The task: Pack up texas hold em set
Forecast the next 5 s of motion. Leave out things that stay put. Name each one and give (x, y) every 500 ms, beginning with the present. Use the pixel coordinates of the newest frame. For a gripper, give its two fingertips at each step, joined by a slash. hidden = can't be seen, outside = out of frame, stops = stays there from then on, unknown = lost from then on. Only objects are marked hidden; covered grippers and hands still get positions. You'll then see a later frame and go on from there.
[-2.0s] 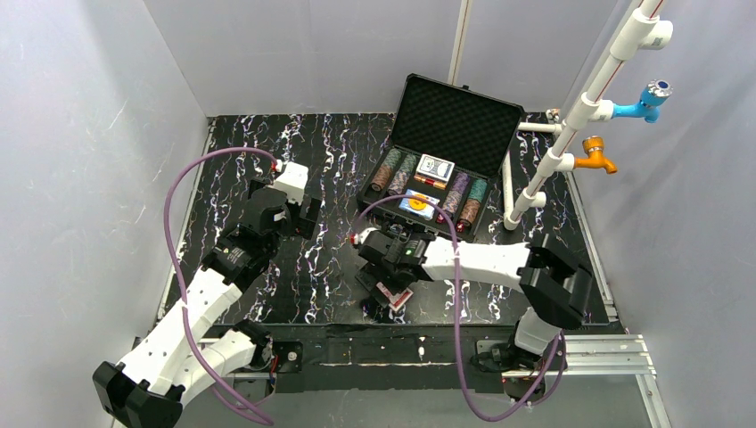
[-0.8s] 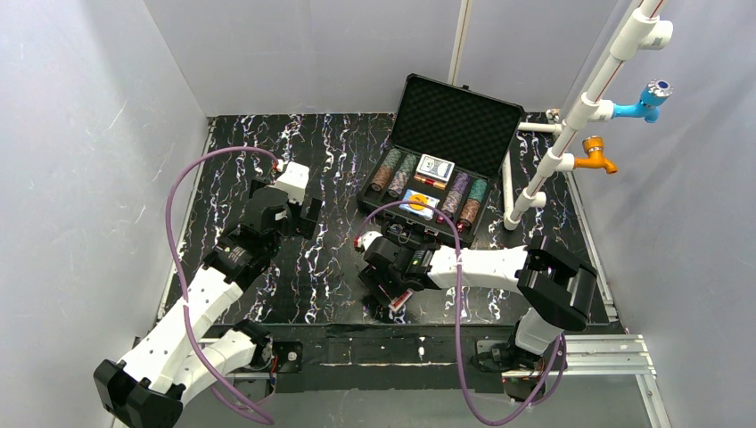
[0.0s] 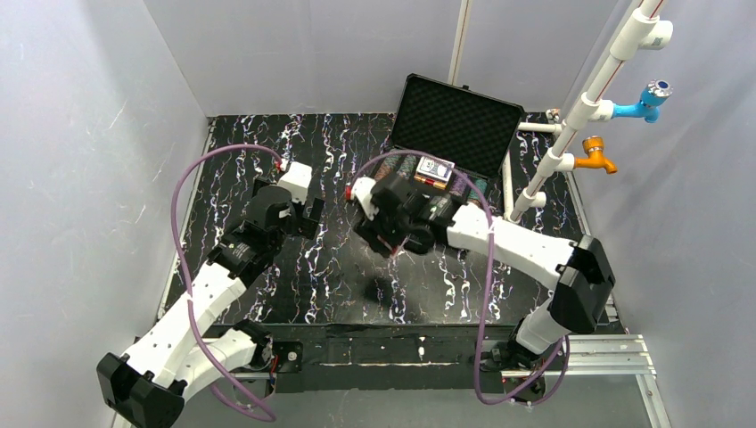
red-backed card deck: (391, 242) (408, 190) (413, 189) (419, 194) stops
left gripper: (259, 181)/(319, 201) (269, 182)/(327, 198) (262, 180)/(322, 197) (261, 180)/(321, 198) (261, 180)/(322, 199) (261, 180)/(323, 199) (261, 180)/(323, 199) (262, 180)/(323, 199) (265, 181)/(327, 201) (288, 168)/(346, 184) (330, 161)/(371, 177)
right gripper: (384, 253)/(402, 235) (400, 201)/(415, 182) (408, 199)/(419, 180) (414, 204)/(423, 185) (415, 206)/(424, 188) (415, 208)/(424, 189) (415, 208)/(424, 189) (415, 208)/(424, 189) (413, 207)/(425, 185) (403, 170)/(424, 158) (403, 187)/(426, 176)

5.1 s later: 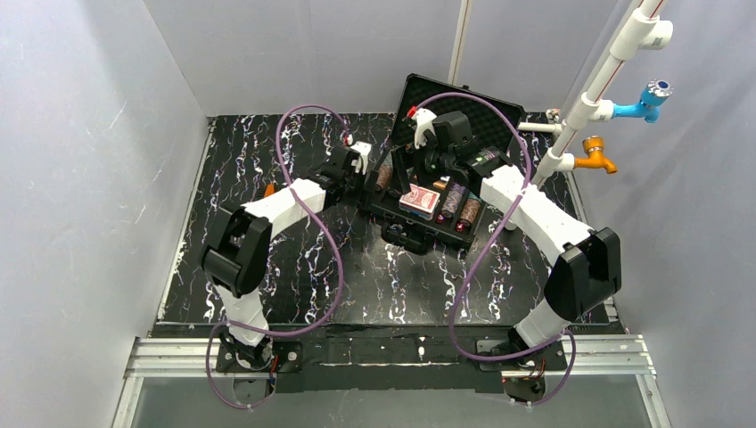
red-backed card deck: (419, 199) (419, 199) (419, 199) (410, 205) (388, 217) (371, 225) stops
black poker case: (438, 163) (438, 163) (438, 163) (426, 168) (398, 178) (376, 186) stops
left gripper: (340, 160)/(378, 175) (350, 160)/(379, 171) (352, 161)/(376, 172) (339, 171)/(364, 181) (312, 190)/(337, 198) (294, 204)/(319, 210) (281, 204)/(315, 205) (259, 195)/(312, 186) (272, 163)/(326, 157) (255, 150)/(315, 153) (249, 172)/(311, 178)
right gripper: (403, 192)/(426, 181) (403, 196)/(426, 186) (402, 197)/(426, 187) (400, 198)/(424, 189) (399, 199)/(422, 191) (398, 200)/(422, 192) (395, 196)/(419, 188) (387, 181)/(411, 177) (381, 145)/(402, 149) (386, 98)/(406, 103) (386, 94)/(406, 100)

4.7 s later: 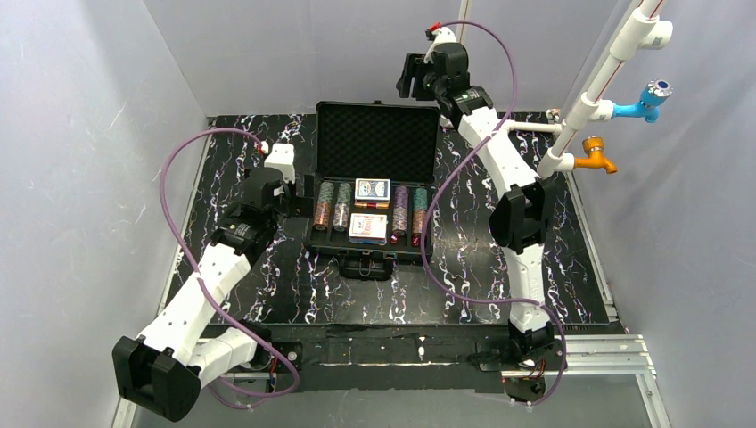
black poker case: (373, 187) (373, 187) (373, 187) (373, 187) (373, 187) (373, 187) (372, 187) (372, 188) (372, 191) (370, 199) (369, 212)
left gripper: (249, 171)/(311, 177) (249, 173)/(311, 178) (249, 173)/(311, 179) (249, 173)/(311, 180) (249, 173)/(311, 180) (249, 173)/(311, 180) (249, 173)/(311, 180) (239, 173)/(301, 177) (229, 173)/(293, 175) (226, 174)/(290, 174) (223, 175)/(288, 174)
right gripper: (400, 92)/(419, 97) (376, 96)/(397, 103) (371, 99)/(391, 107) (368, 102)/(388, 110) (367, 106)/(386, 115) (366, 112)/(385, 121) (365, 115)/(385, 123) (362, 123)/(382, 131) (358, 134)/(379, 142) (349, 154)/(374, 161) (350, 179)/(378, 184)

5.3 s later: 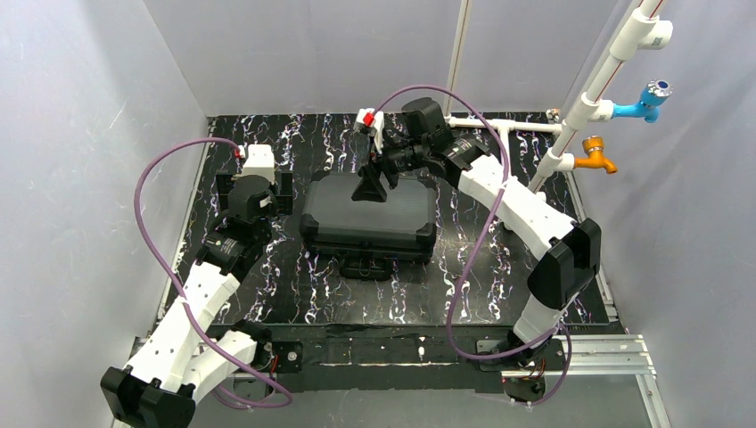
left gripper: (221, 176)/(287, 174) (224, 176)/(289, 175) (228, 176)/(292, 176) (234, 177)/(297, 178) (242, 182)/(302, 185) (264, 201)/(313, 206) (301, 233)/(329, 231) (326, 253)/(340, 250) (335, 256)/(348, 255) (340, 259)/(353, 259) (342, 262)/(355, 261)
right gripper: (353, 197)/(383, 200) (356, 210)/(378, 211) (358, 219)/(376, 219) (360, 221)/(376, 224) (357, 224)/(372, 229) (352, 227)/(365, 237) (361, 232)/(372, 243) stops

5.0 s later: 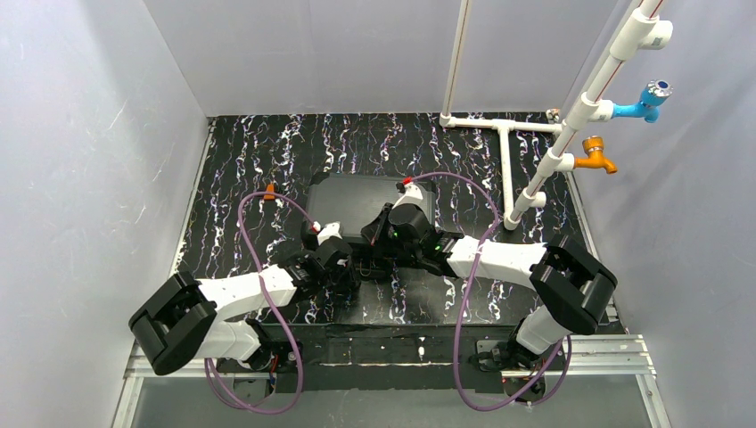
left gripper: (343, 262)/(356, 261) (343, 262)/(356, 261) (343, 261)/(356, 260) (344, 259)/(357, 258) (340, 254)/(357, 253) (334, 246)/(358, 247) (334, 244)/(360, 246) (342, 249)/(363, 251) (349, 254)/(366, 255) (350, 257)/(368, 257) (343, 259)/(362, 259)
right gripper: (363, 234)/(374, 247) (363, 234)/(374, 247) (363, 234)/(374, 247) (363, 234)/(374, 247) (363, 234)/(374, 247) (363, 234)/(374, 247) (363, 234)/(374, 247) (363, 234)/(374, 247) (363, 234)/(375, 247) (366, 234)/(376, 248) (386, 242)/(396, 256)

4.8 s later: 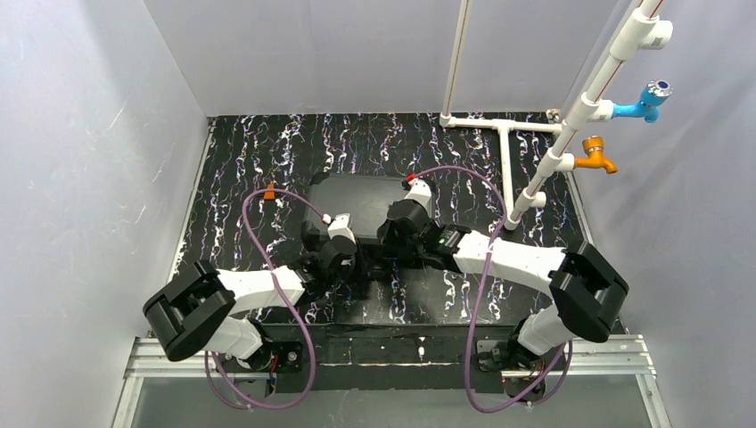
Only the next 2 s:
left gripper: (348, 259)/(367, 259) (332, 258)/(352, 259) (316, 251)/(341, 254) (263, 237)/(309, 238) (210, 222)/(277, 222)
right gripper: (379, 239)/(389, 254) (397, 247)/(409, 257) (401, 244)/(415, 252) (399, 231)/(418, 236) (396, 219)/(421, 219)

